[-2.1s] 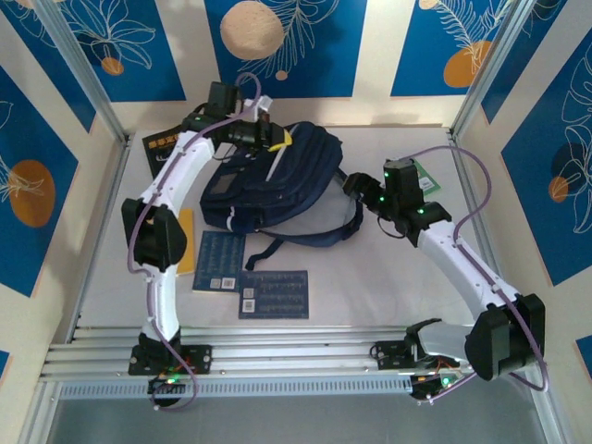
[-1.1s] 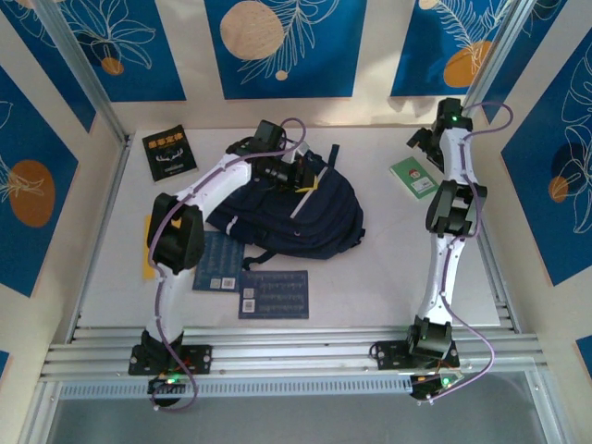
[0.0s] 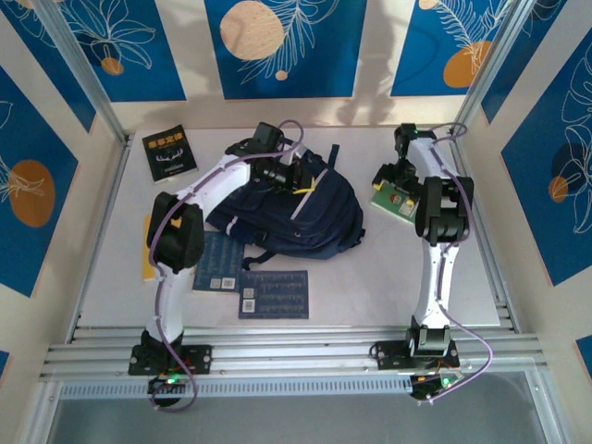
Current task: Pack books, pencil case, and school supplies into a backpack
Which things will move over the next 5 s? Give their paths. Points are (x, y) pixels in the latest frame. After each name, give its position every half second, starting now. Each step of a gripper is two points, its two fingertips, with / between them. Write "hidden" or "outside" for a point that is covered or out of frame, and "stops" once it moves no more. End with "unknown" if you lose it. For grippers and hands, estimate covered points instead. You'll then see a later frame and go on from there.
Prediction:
navy blue backpack: (282, 200) (280, 199) (275, 200) (275, 200) (275, 200) (273, 197) (273, 197) (273, 197) (272, 197) stops
small green book: (397, 203) (385, 240) (377, 246) (377, 246) (377, 246) (376, 246) (378, 247) (378, 246) (377, 244) (379, 242) (377, 235)
left gripper: (314, 186)/(313, 191) (290, 173)/(288, 178) (312, 185)/(310, 190) (352, 220)/(348, 226) (363, 235)/(352, 240) (364, 232)/(353, 237) (364, 232)/(353, 237) (363, 231)/(353, 236) (360, 231)/(350, 235) (355, 231)/(344, 236) (343, 226)/(329, 233)
right gripper: (375, 187)/(409, 203) (362, 224)/(394, 244) (385, 217)/(415, 250) (383, 228)/(406, 257) (381, 229)/(404, 259) (379, 228)/(404, 258) (381, 231)/(405, 260) (384, 233)/(405, 260) (388, 233)/(402, 253) (390, 232)/(398, 243) (390, 228)/(395, 235)

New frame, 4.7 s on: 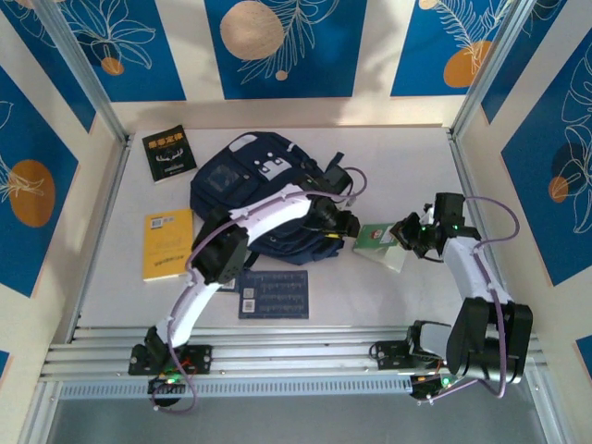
small green book: (380, 241) (376, 230) (355, 221) (337, 223) (336, 222) (329, 216) (330, 209) (331, 211) (331, 213) (334, 212) (338, 215)
left gripper: (352, 231)/(341, 237) (337, 222)/(320, 230) (316, 220)/(300, 232) (324, 216)/(306, 230) (327, 221)/(315, 229) (321, 216)/(313, 223) (321, 209)/(313, 218) (322, 212)/(313, 220) (321, 215)/(313, 223) (324, 214)/(315, 223) (328, 216)/(318, 225)
right gripper: (391, 231)/(397, 239) (389, 226)/(394, 233) (370, 216)/(376, 225) (353, 218)/(359, 227) (352, 220)/(357, 228) (350, 219)/(363, 246) (341, 214)/(343, 241) (340, 212)/(340, 239) (344, 213)/(348, 238) (346, 212)/(354, 233) (345, 210)/(355, 229)

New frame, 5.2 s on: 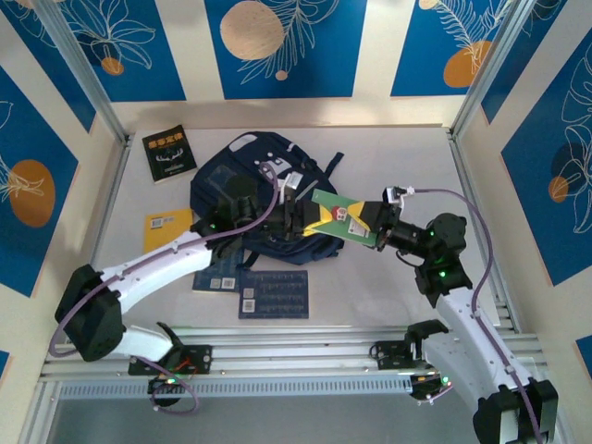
navy blue backpack: (267, 197) (267, 197) (267, 197) (267, 197) (267, 197) (267, 197) (267, 197) (272, 197) (281, 196) (286, 194) (291, 193)
small green book: (343, 217) (345, 222) (347, 225) (350, 225) (361, 228) (371, 233) (369, 237) (367, 238) (369, 238) hidden hidden
left gripper: (333, 218)/(323, 228) (334, 222)/(323, 232) (335, 225)/(324, 235) (329, 223)/(318, 234) (317, 211)/(309, 221) (309, 200)/(302, 206) (304, 208)/(296, 212) (300, 196)/(297, 199) (298, 167)/(295, 171) (294, 159)/(292, 163) (291, 151)/(289, 154)
right gripper: (347, 209)/(357, 228) (348, 216)/(358, 233) (350, 223)/(359, 236) (357, 225)/(363, 236) (367, 228)/(372, 238) (374, 233)/(379, 241) (372, 236)/(376, 245) (371, 237)/(376, 245) (363, 228)/(367, 236) (337, 204)/(341, 212) (312, 181)/(315, 189)

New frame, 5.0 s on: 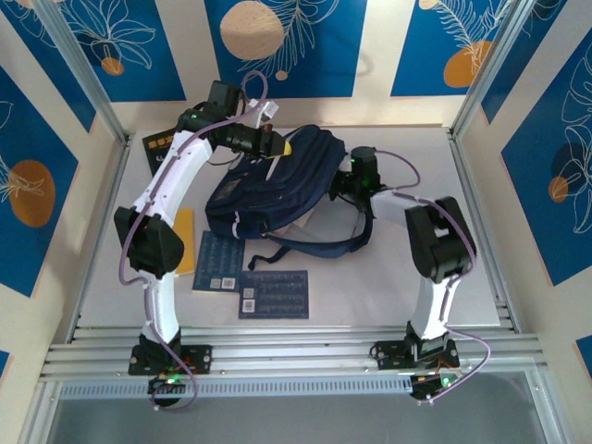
navy blue backpack: (291, 193) (291, 191) (296, 185) (301, 180) (306, 175) (305, 180) stops
left gripper: (291, 151)/(289, 154) (294, 146)/(291, 151) (300, 142)/(297, 146) (306, 138)/(303, 142) (312, 134)/(309, 138) (317, 152)/(308, 159) (277, 219)/(264, 228) (247, 274)/(236, 282) (246, 291)/(235, 298) (246, 294)/(232, 301) (246, 296)/(229, 304)
right gripper: (312, 181)/(315, 189) (282, 184)/(286, 191) (306, 182)/(312, 196) (331, 180)/(338, 201) (355, 179)/(364, 205) (356, 203)/(368, 222) (311, 238)/(322, 247) (286, 263)/(305, 268) (283, 273)/(307, 277) (284, 275)/(301, 281) (288, 278)/(297, 285)

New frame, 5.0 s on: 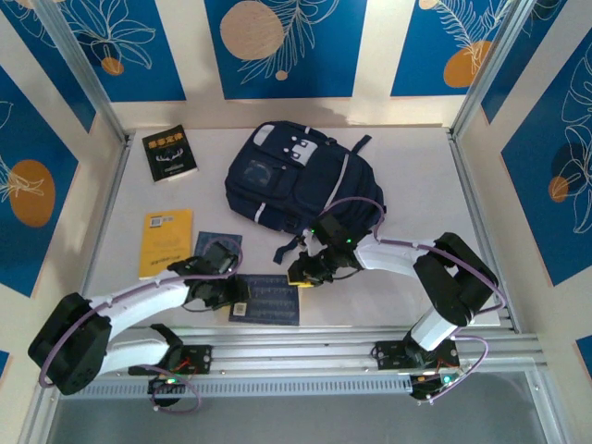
dark navy book with QR codes: (265, 299) (281, 272) (287, 273) (288, 274) (289, 276) (278, 247) (273, 229) (273, 222) (272, 216) (295, 209) (358, 211)
left gripper: (246, 296)/(229, 304) (262, 278)/(253, 284) (271, 268)/(246, 291) (269, 268)/(252, 286) (267, 268)/(258, 280) (258, 240)/(252, 249) (253, 221)/(249, 228) (253, 216)/(249, 224) (251, 213)/(247, 221) (257, 211)/(248, 224) (312, 184)/(300, 199)
right gripper: (288, 278)/(297, 285) (306, 259)/(308, 264) (311, 265)/(314, 271) (312, 270)/(316, 276) (313, 275)/(317, 281) (304, 259)/(314, 278) (297, 241)/(307, 267) (292, 223)/(301, 247) (288, 212)/(298, 231) (306, 210)/(312, 220) (364, 217)/(368, 225)

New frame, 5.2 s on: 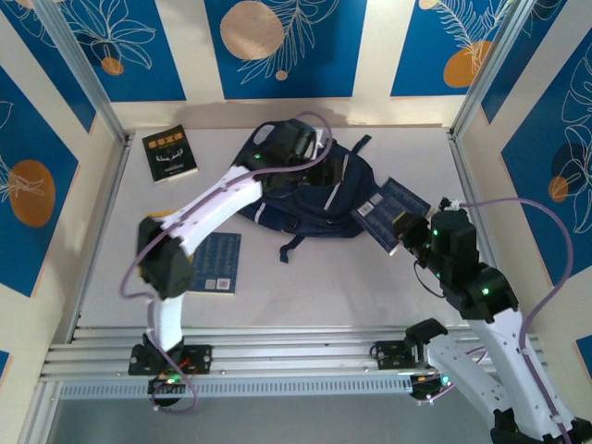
navy blue backpack: (304, 181) (304, 181) (306, 182) (312, 184) (325, 187) (321, 191) (327, 192) (334, 196) (335, 194) (332, 193) (328, 203)
dark navy book with QR codes: (391, 216) (400, 220) (407, 224) (405, 223) (379, 206) (338, 205) hidden hidden hidden hidden hidden
left gripper: (346, 167)/(334, 180) (349, 180)/(337, 188) (347, 184)/(337, 189) (332, 156)/(327, 160) (322, 142)/(319, 147) (326, 142)/(323, 148) (339, 145)/(336, 150) (340, 146)/(337, 151) (330, 140)/(327, 144) (327, 141)/(324, 145) (349, 160)/(335, 167)
right gripper: (393, 223)/(397, 230) (399, 229)/(402, 235) (404, 233)/(407, 239) (403, 232)/(406, 239) (388, 213)/(391, 220) (346, 206)/(351, 214) (321, 205)/(325, 212) (314, 189)/(319, 197) (344, 174)/(343, 200) (370, 187)/(377, 219) (389, 208)/(403, 240)

